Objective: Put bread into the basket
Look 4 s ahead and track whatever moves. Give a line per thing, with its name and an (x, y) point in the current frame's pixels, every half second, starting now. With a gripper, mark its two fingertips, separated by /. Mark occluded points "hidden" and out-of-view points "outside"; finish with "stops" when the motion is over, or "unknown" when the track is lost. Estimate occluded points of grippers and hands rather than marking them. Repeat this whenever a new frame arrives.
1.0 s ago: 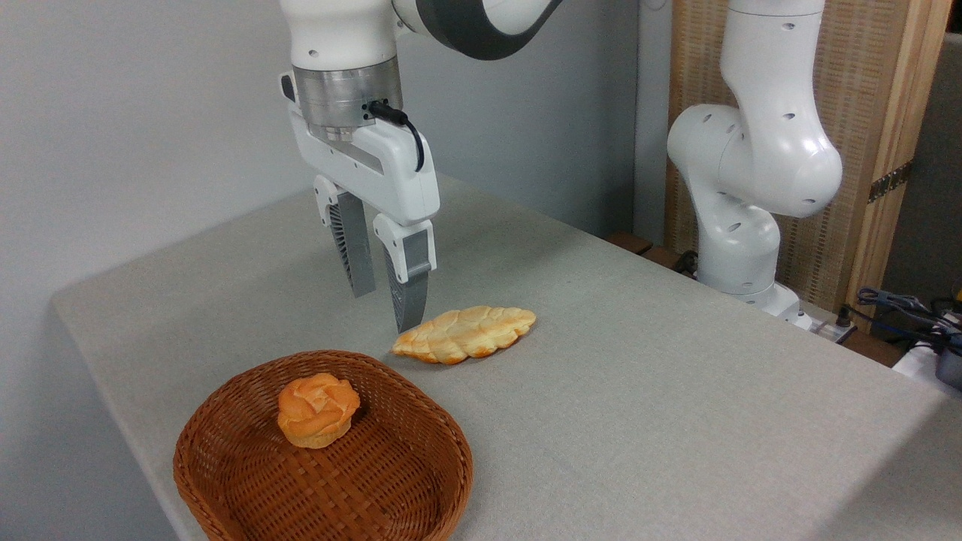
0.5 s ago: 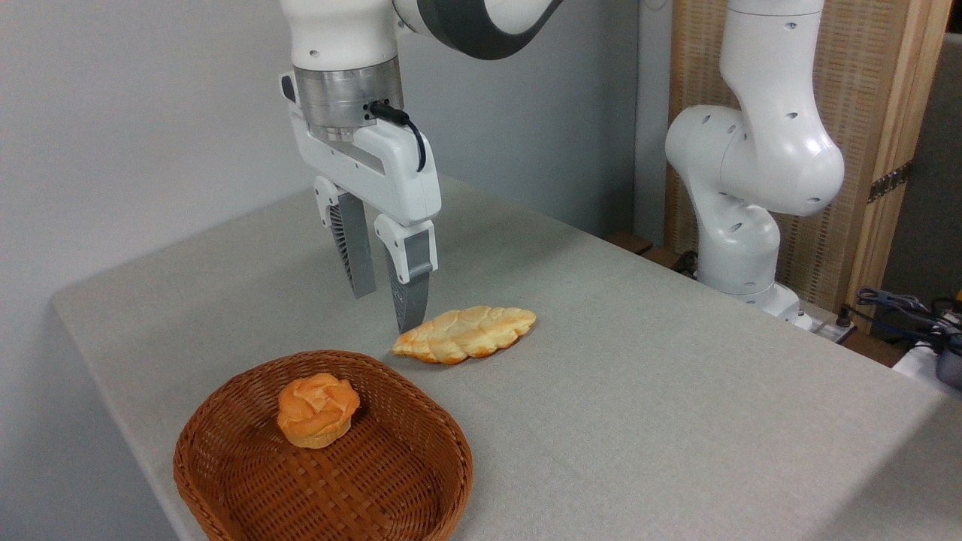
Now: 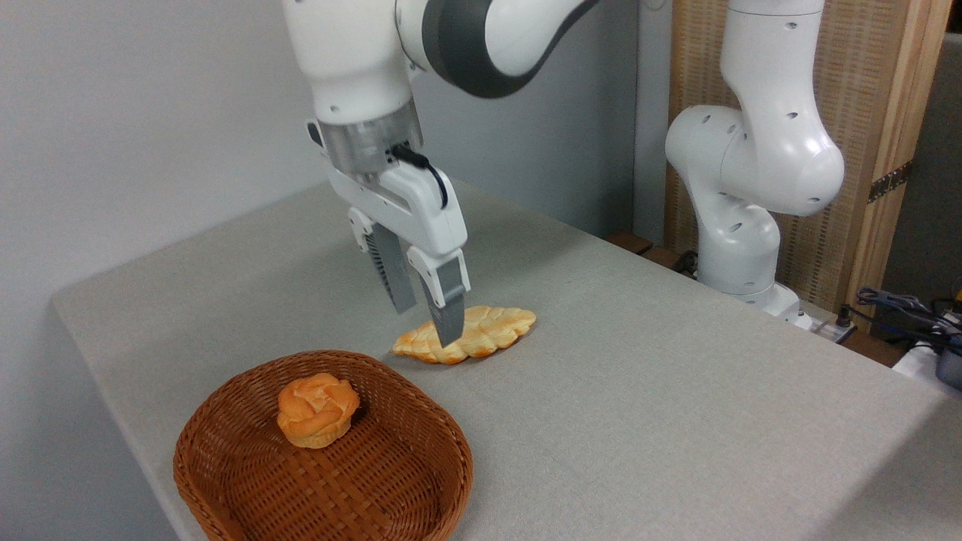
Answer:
long golden bread: (464, 334) (464, 334) (464, 334) (463, 333) (462, 332) (453, 324) (393, 318) (327, 375) (315, 445)
robot gripper: (404, 311)/(449, 346) (430, 308)/(464, 340) (440, 321)/(463, 351) (444, 328)/(461, 354) (446, 330)/(458, 351) (436, 317)/(447, 337) (373, 307)/(392, 329) (302, 359)/(332, 388) (279, 367)/(323, 412)

